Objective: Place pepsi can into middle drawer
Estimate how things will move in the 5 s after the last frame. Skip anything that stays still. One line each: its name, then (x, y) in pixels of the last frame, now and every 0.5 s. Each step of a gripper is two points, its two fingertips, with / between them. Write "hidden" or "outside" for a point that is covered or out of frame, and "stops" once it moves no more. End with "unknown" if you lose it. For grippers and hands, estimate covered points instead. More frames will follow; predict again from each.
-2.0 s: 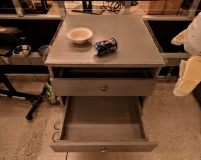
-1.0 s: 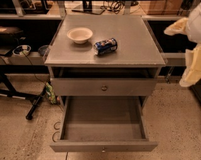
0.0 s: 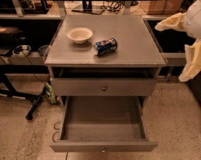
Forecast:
white gripper with yellow fingers: (156, 28)/(181, 79) (143, 23)/(168, 69) (132, 17)/(155, 59) (124, 11)/(145, 50) (120, 7)/(138, 46) (118, 5)/(133, 43) (116, 4)/(128, 39) (105, 10)/(115, 42) (101, 12)/(111, 43) (99, 16)/(107, 46) (94, 25)/(103, 52)

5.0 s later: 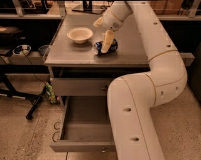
blue pepsi can: (106, 47) (106, 47) (106, 47) (106, 46) (106, 44) (105, 45) (102, 43) (101, 39) (100, 37) (107, 40) (103, 41)
white gripper with yellow fingers: (94, 25)/(103, 52) (95, 28)/(103, 54) (95, 30)/(102, 56) (91, 40)/(97, 53) (94, 41)/(97, 51) (92, 41)/(96, 51) (89, 39)/(94, 49) (87, 33)/(92, 45) (87, 30)/(93, 43) (94, 32)/(100, 48) (91, 34)/(98, 49)

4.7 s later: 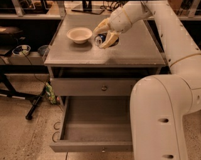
blue pepsi can: (106, 40) (102, 42) (101, 40) (107, 40) (121, 43) (135, 44) (148, 44) (156, 48) (152, 56) (149, 65) (143, 74)
white gripper with yellow fingers: (94, 32)/(100, 48) (90, 35)/(97, 50) (90, 33)/(97, 49) (97, 32)/(103, 49) (111, 35)/(118, 52) (123, 35)/(130, 54) (136, 36)/(142, 56) (143, 39)/(148, 60) (140, 47)/(143, 69) (136, 56)/(139, 77) (131, 65)/(133, 86)

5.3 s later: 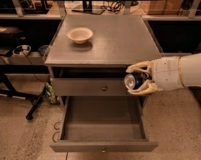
blue pepsi can: (138, 80) (129, 87) (128, 89) (123, 93) (117, 98) (113, 102) (111, 105) (112, 108) (111, 111) (108, 113) (106, 114)
white gripper with yellow fingers: (127, 71)/(129, 92) (118, 78)/(121, 98) (118, 80)/(119, 99) (114, 84)/(114, 103) (109, 90)/(109, 108) (106, 94)/(105, 111) (105, 98)/(104, 114) (105, 101)/(105, 116) (104, 104)/(104, 118) (102, 106)/(102, 120) (100, 108)/(100, 121)

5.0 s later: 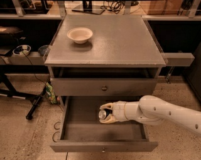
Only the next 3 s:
blue pepsi can: (106, 114) (105, 116) (104, 118) (103, 119) stops
white gripper with yellow fingers: (100, 108)/(100, 121) (99, 109)/(99, 122) (98, 111)/(97, 123) (98, 113)/(98, 125) (100, 115)/(99, 126) (100, 114)/(99, 126) (100, 112)/(99, 124)

